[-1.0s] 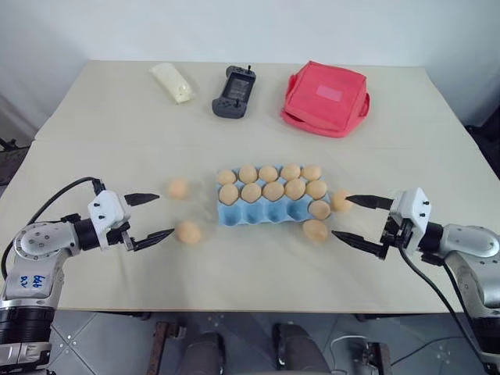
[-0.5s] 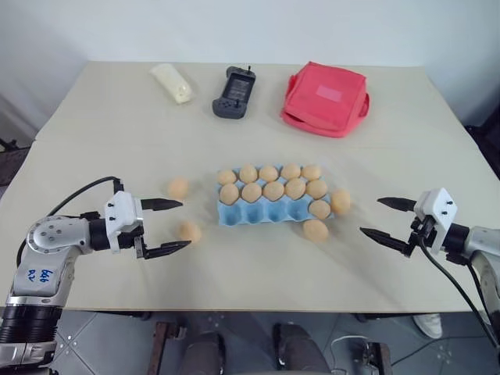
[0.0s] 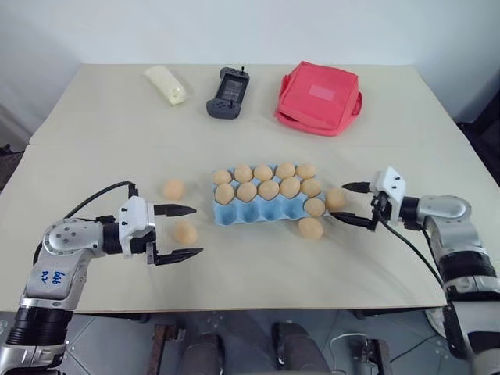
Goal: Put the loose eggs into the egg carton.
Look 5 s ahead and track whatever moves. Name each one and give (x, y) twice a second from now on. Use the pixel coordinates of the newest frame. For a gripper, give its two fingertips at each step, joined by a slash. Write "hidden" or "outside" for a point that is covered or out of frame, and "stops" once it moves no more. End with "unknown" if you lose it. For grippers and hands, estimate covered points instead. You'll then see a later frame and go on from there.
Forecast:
brown egg: (335, 199) (346, 197) (335, 196) (312, 202) (297, 205) (297, 205) (297, 205) (297, 204) (299, 204) stops
brown egg: (310, 229) (310, 229) (311, 229) (313, 229) (311, 226) (304, 219) (297, 212) (283, 203) (278, 206) stops
brown egg: (185, 233) (187, 234) (187, 232) (188, 232) (189, 231) (189, 231) (189, 231) (189, 231) (190, 231) (200, 226) (223, 211)
brown egg: (174, 190) (174, 190) (175, 189) (177, 189) (177, 188) (177, 188) (177, 188) (178, 188) (179, 188) (181, 187) (184, 186)
left gripper: (197, 211)/(204, 249) (193, 216)/(202, 253) (190, 211)/(199, 248) (191, 209)/(200, 244) (193, 206)/(201, 242) (190, 208)/(200, 243) (188, 210)/(199, 245) (176, 214)/(188, 248) (149, 222)/(162, 254) (164, 218)/(177, 247) (212, 202)/(222, 227)
right gripper: (341, 186)/(329, 213) (337, 187)/(330, 205) (348, 191)/(339, 214) (354, 204)/(343, 231) (358, 216)/(344, 245) (328, 209)/(316, 233) (299, 201)/(289, 221) (287, 196)/(280, 217) (315, 207)/(309, 239) (326, 210)/(320, 247) (323, 206)/(314, 244)

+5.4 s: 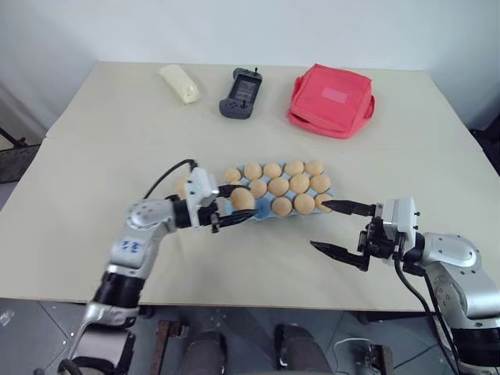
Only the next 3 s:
brown egg: (242, 200) (256, 201) (261, 206) stops
brown egg: (186, 185) (187, 185) (189, 186) (188, 187) (191, 190) (216, 202) (236, 212)
left gripper: (250, 189)/(259, 211) (221, 190)/(234, 211) (174, 193)/(193, 215) (160, 186)/(183, 206) (190, 178)/(208, 193) (211, 184)/(224, 207) (209, 194)/(220, 222)
right gripper: (320, 203)/(309, 241) (314, 203)/(304, 242) (305, 200)/(297, 241) (302, 201)/(294, 242) (306, 204)/(295, 243) stops

